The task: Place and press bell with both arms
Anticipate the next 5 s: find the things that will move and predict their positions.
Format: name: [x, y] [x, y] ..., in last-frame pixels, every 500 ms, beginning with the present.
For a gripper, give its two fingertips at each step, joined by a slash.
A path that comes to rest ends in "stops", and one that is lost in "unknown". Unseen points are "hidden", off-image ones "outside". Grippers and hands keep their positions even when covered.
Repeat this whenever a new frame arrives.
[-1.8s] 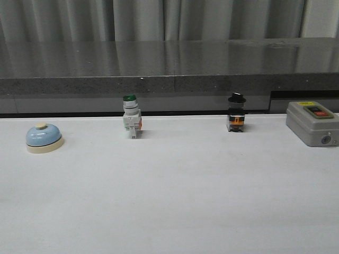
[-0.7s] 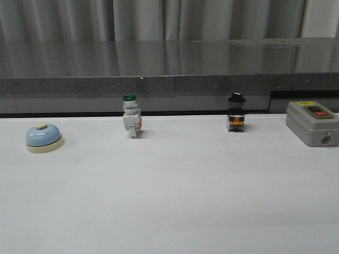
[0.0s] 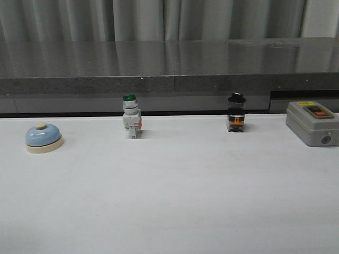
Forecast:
blue bell with cream base: [44, 139] [44, 139] [44, 139] [44, 139] [44, 139] [44, 139] [43, 139] [41, 132] [69, 96] [137, 80] [177, 99]
robot's left gripper: outside outside outside outside/[9, 76] [22, 109]/[56, 107] [30, 138]/[63, 137] [31, 148]/[63, 147] [34, 147]/[57, 147] [50, 103]/[73, 104] [144, 85]/[168, 88] [171, 94]/[196, 99]

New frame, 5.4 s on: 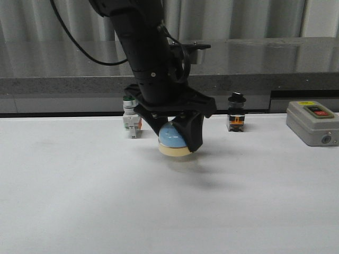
blue bell with cream base: [177, 138] [179, 157] [179, 159] stops
robot's left gripper: [172, 140]/[195, 148] [173, 160]/[196, 169] [169, 161]/[199, 173] [170, 144]/[202, 155] [163, 64]/[198, 66] [78, 41]/[112, 39] outside outside outside outside outside

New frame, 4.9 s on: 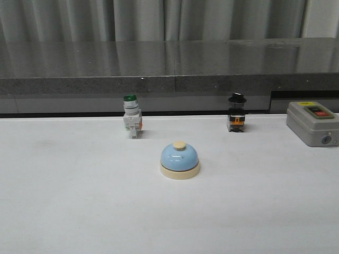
robot's right gripper: outside outside outside outside outside outside outside outside outside [270, 99]/[270, 99] [195, 124]/[195, 124]

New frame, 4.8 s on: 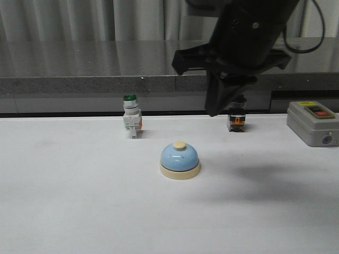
robot's right gripper: [215, 111]/[215, 111] [183, 135]/[183, 135] [177, 145]/[177, 145] [187, 91]/[187, 91] [310, 16]/[310, 16] outside outside outside outside outside outside

